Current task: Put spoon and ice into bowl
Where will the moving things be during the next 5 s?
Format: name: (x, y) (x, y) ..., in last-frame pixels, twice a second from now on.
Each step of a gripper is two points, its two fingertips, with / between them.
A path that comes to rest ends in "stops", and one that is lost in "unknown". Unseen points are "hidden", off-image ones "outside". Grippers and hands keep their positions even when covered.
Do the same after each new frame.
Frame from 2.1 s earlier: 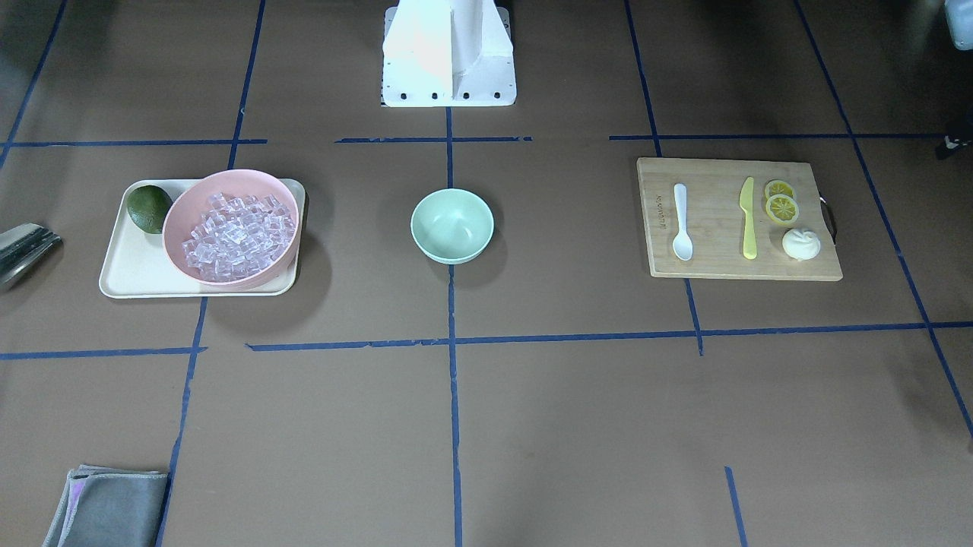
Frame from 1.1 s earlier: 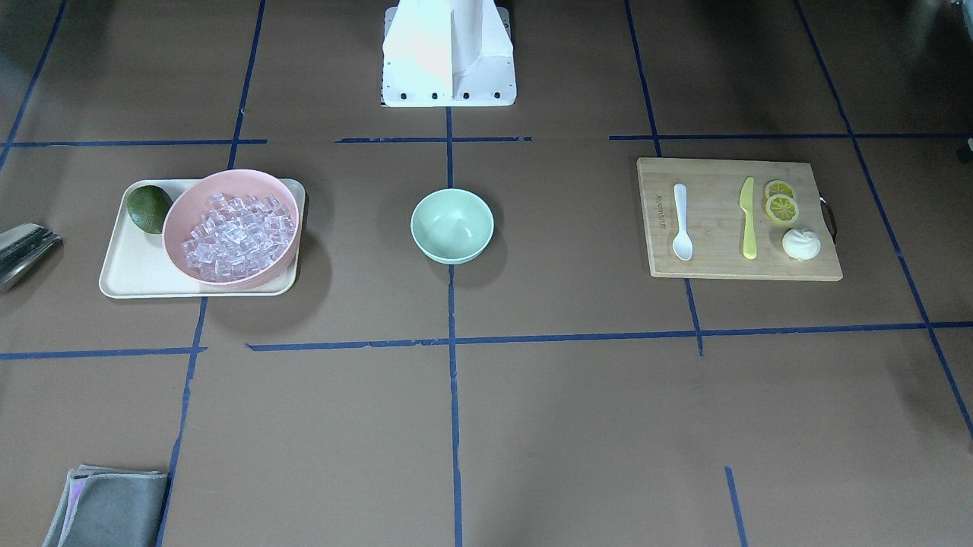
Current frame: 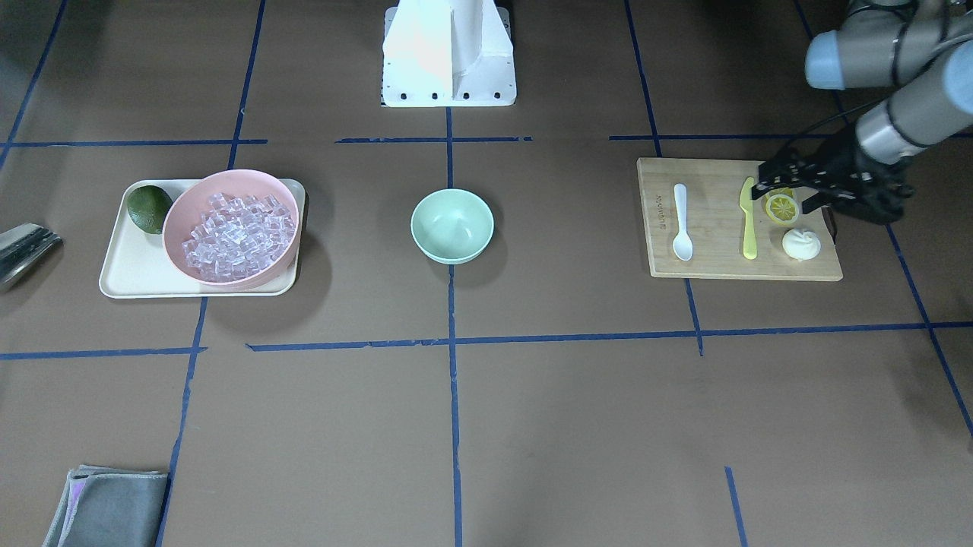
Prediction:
white plastic spoon: (681, 223) (681, 223) (681, 223) (681, 223) (681, 223) (680, 223) (669, 221) (629, 219) (544, 213) (459, 207) (454, 211)
robot's left gripper: (800, 209)/(753, 196) (720, 227)/(674, 218) (703, 229)/(672, 223) (696, 228)/(672, 224) (689, 228)/(667, 223) (685, 227)/(671, 224) (668, 224)/(661, 222) (579, 211)/(572, 209) (470, 195)/(462, 193) (461, 199)/(440, 194) (495, 203)/(449, 192)

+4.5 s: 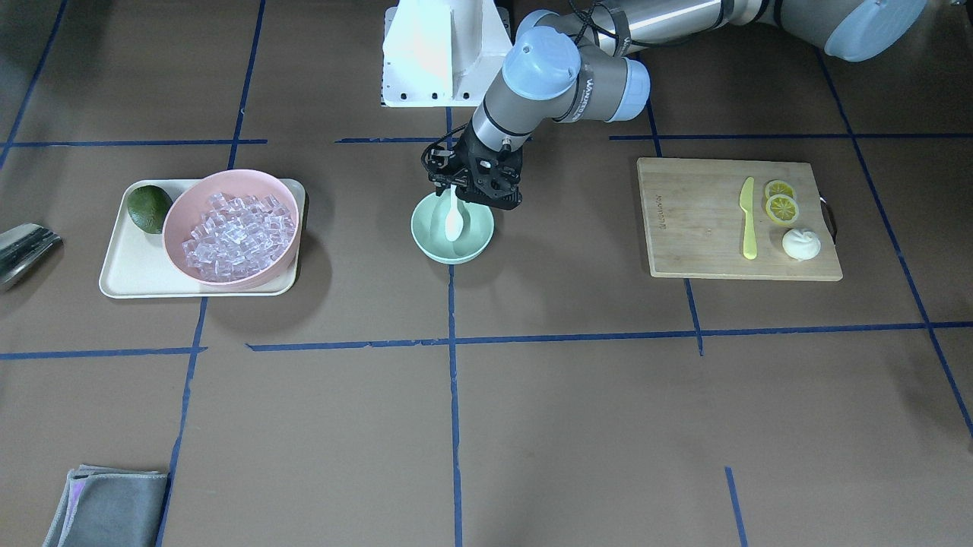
clear ice cube: (240, 234) (240, 234) (240, 234) (240, 234) (240, 234) (240, 234) (240, 234) (240, 234) (240, 234) (268, 222) (326, 200)
robot's left gripper: (462, 199)/(439, 194) (498, 202)/(452, 192) (560, 183)/(514, 172) (585, 177)/(540, 167) (589, 180)/(543, 170) (590, 181)/(544, 171) (590, 180)/(544, 170) (590, 178)/(543, 168) (593, 178)/(547, 168) (610, 169)/(564, 158) (626, 165)/(580, 156)
robot's right gripper: outside outside (30, 218)/outside (169, 233)/(122, 230) (243, 227)/(196, 213) (255, 232)/(210, 215) (253, 238)/(211, 222) (247, 242)/(215, 229) (242, 242)/(220, 233) (255, 221)/(242, 218) (366, 196)/(353, 193)

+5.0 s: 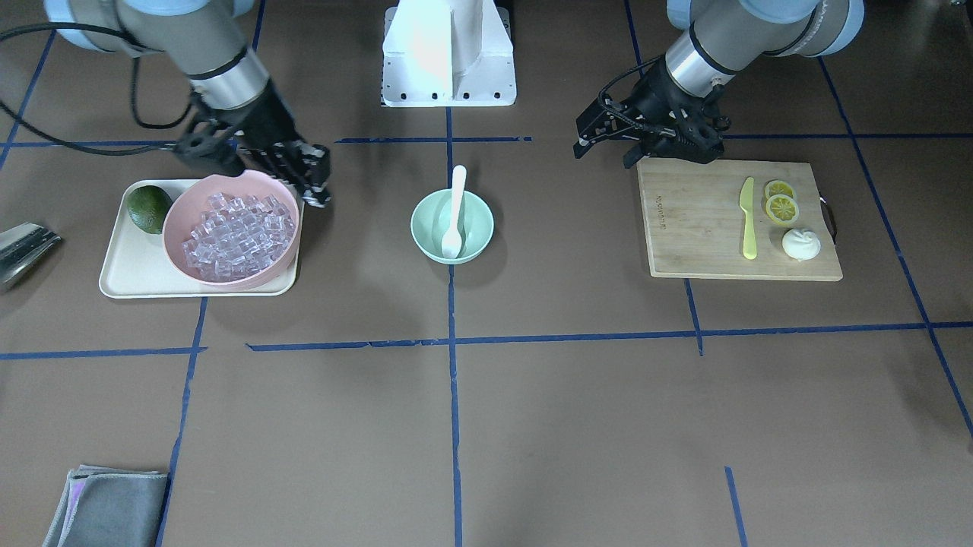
clear ice cube: (321, 199) (383, 215) (445, 231) (462, 236) stops
robot's left gripper: (625, 165)/(580, 156) (628, 165)/(582, 156) (629, 165)/(583, 157) (690, 184)/(641, 171) (810, 198)/(756, 183) (898, 196)/(839, 180) (941, 181)/(880, 167) (927, 175)/(869, 163) stops
robot's right gripper: (357, 197)/(345, 194) (436, 206)/(424, 203) (450, 211)/(412, 201) (314, 218)/(268, 204) (122, 217)/(68, 214) outside outside outside stops

